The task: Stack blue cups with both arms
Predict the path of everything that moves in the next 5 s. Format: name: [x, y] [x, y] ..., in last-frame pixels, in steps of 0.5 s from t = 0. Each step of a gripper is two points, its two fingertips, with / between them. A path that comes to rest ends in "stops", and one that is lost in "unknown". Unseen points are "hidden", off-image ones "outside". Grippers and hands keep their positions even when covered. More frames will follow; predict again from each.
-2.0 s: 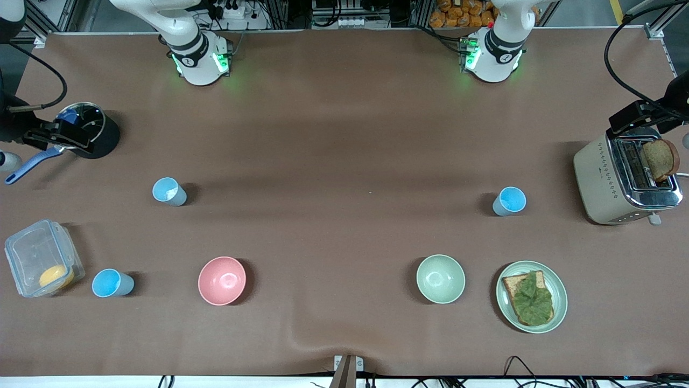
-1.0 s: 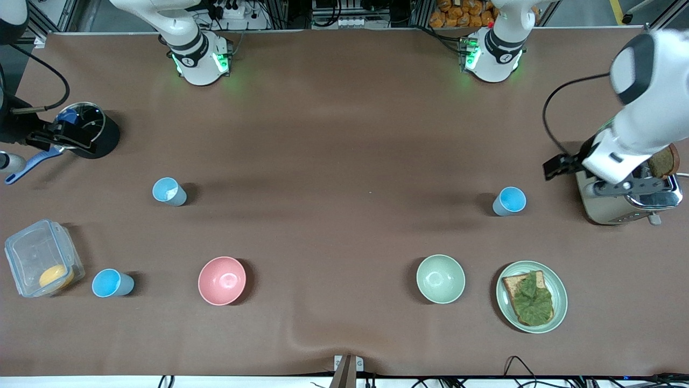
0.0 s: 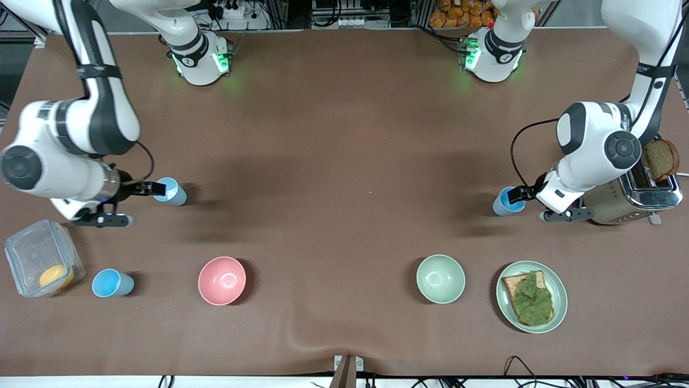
light blue cup: [169, 192] [169, 192] [169, 192] [169, 192] [172, 191] [191, 194] [242, 192] hidden hidden hidden [317, 186]
blue cup: [509, 202] [509, 202] [509, 202] [509, 202] [510, 203] [526, 208] [535, 205] [518, 202] [487, 197] [456, 193] [419, 188]
robot's left gripper: [512, 202]/[541, 200] [506, 200]/[534, 198] [504, 201]/[531, 199] [507, 202]/[523, 201] [517, 204]/[518, 204] [535, 208]/[536, 208] [549, 206]/[550, 206] [529, 204]/[530, 204] [495, 198]/[496, 198] [467, 194]/[469, 193] [426, 182]/[427, 182]
robot's right gripper: [131, 191]/[164, 192] [159, 188]/[188, 187] [165, 184]/[193, 183] [171, 184]/[194, 184] [181, 181]/[183, 181] [192, 185]/[193, 185] [270, 176]/[271, 176] [320, 175]/[321, 175] [321, 177]/[328, 178] [317, 179]/[345, 180] [281, 185]/[313, 186]

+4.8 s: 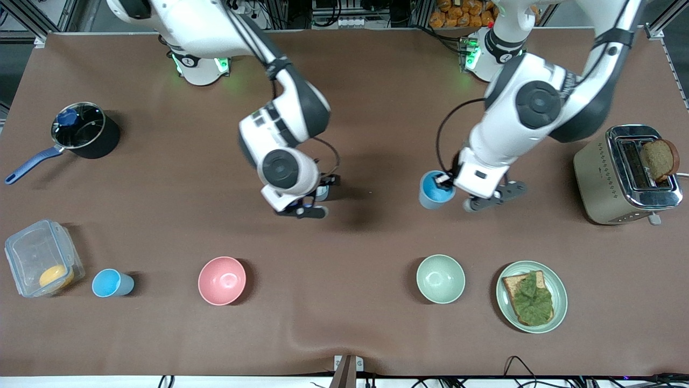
blue cup: [436, 190] [386, 184] [340, 180] [315, 178] stops
robot's left gripper: [446, 188]/[447, 188] [390, 175]/[391, 175] [347, 175]/[348, 175] [324, 174]/[325, 173] [323, 173]/[324, 173] [317, 177]/[327, 171] [360, 210]/[387, 189] [455, 215]/[488, 196] [535, 201]/[576, 192] [576, 166]/[622, 162] [587, 150]/[634, 148]
robot's right gripper: [300, 179]/[331, 181] [224, 185]/[258, 188] [150, 196]/[185, 200] [60, 176]/[98, 179] [52, 145]/[91, 146] stops

